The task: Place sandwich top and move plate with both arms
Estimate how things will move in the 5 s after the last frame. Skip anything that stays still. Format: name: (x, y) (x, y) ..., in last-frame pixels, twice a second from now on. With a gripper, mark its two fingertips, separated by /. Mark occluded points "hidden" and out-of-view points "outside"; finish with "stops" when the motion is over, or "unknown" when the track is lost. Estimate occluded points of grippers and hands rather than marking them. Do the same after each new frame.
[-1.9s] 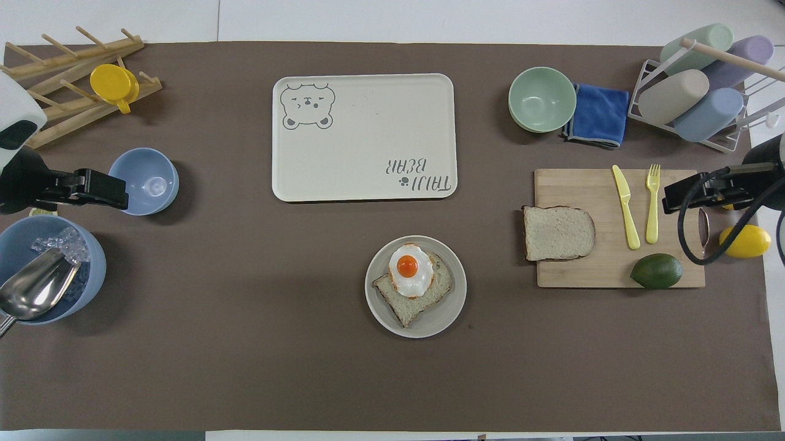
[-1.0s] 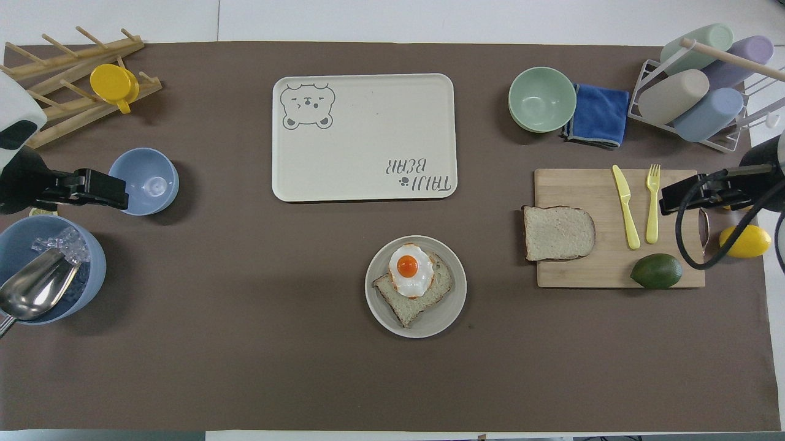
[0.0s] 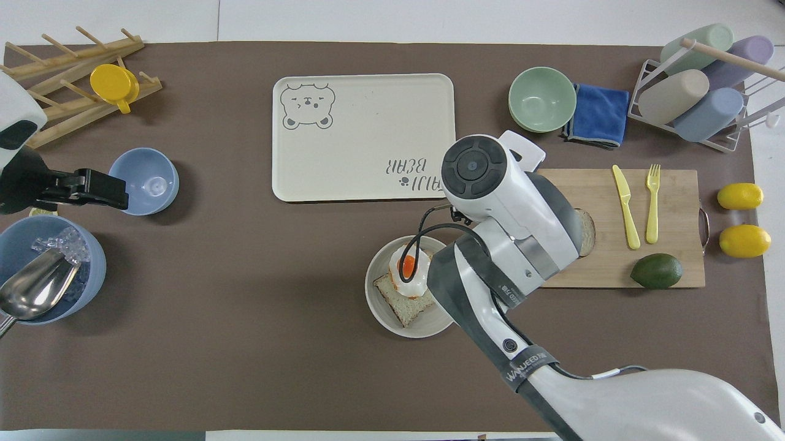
plain bread slice: (559, 233) (559, 233) (559, 233) (559, 233) (545, 233) (450, 271) (432, 277) (425, 277) hidden (424, 278) (424, 278)
robot's left gripper: (120, 199)/(52, 202) (120, 199)/(52, 202) (120, 199)/(52, 202) (120, 199)/(52, 202) (120, 199)/(52, 202) (120, 199)/(52, 202) (120, 200)/(53, 203) (121, 200)/(54, 204) (132, 201)/(66, 206) (222, 216)/(165, 223) (300, 249)/(250, 254)
robot's right gripper: (523, 205)/(475, 213) (543, 210)/(499, 220) (551, 215)/(509, 227) (549, 227)/(519, 236) (528, 228)/(520, 230) (443, 266)/(439, 267) (411, 274)/(407, 275) (403, 272)/(395, 274) (444, 236)/(394, 239) (610, 226)/(546, 229) (686, 226)/(621, 231)

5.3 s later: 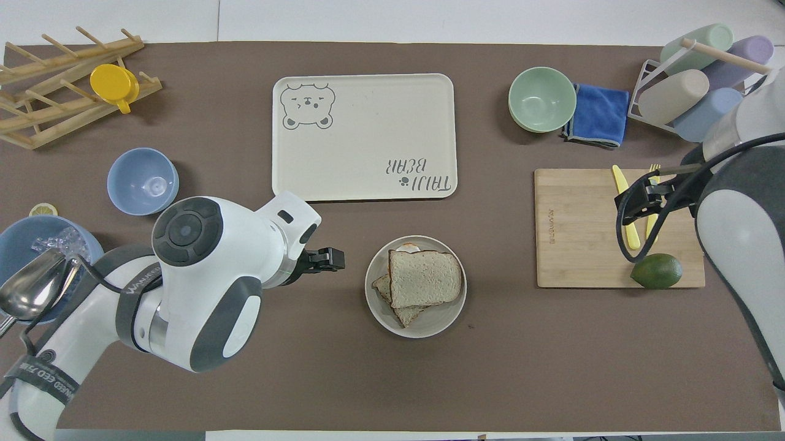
plain bread slice: (424, 278) (424, 278) (424, 278) (424, 278) (424, 278) (424, 274) (421, 262) (407, 235) (386, 181) (367, 123) (364, 119)
round white plate: (416, 287) (416, 287) (416, 287) (416, 287) (416, 287) (416, 284) (412, 273) (399, 247) (381, 196) (364, 139) (362, 132)
bread slice with fried egg: (413, 287) (413, 287) (413, 287) (413, 287) (413, 287) (414, 283) (411, 271) (399, 246) (381, 194) (364, 137) (362, 131)
robot's left gripper: (333, 262)/(286, 269) (357, 273)/(312, 281) (368, 277)/(332, 285) (374, 279)/(347, 287) (376, 282)/(354, 288) (372, 283)/(367, 284) (369, 281)/(368, 282) (354, 258)/(352, 259) (329, 211)/(327, 212) (315, 154)/(314, 154) (317, 147)/(316, 148)
robot's right gripper: (690, 210)/(625, 217) (698, 223)/(632, 231) (714, 225)/(648, 230) (730, 219)/(663, 223) (741, 220)/(673, 222) stops

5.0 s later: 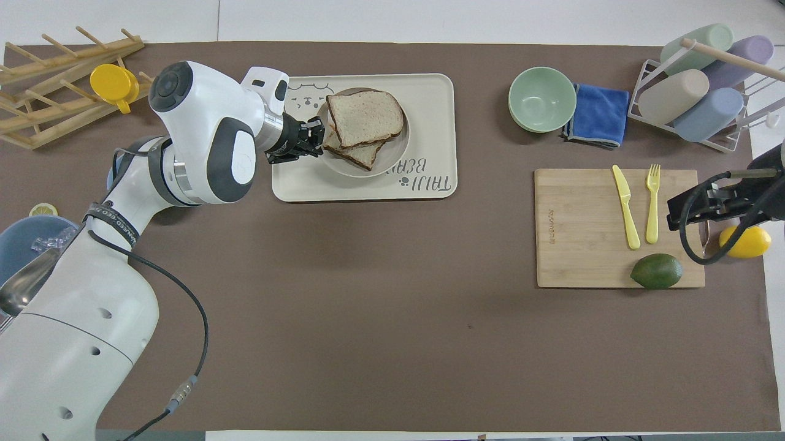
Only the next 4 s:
robot's left gripper: (317, 147)/(316, 148) (319, 151)/(313, 154) (294, 122)/(259, 141) (218, 128)/(168, 143) (148, 166)/(88, 177) (124, 201)/(58, 207) (123, 194)/(58, 200) (114, 194)/(44, 198) (121, 197)/(53, 201)

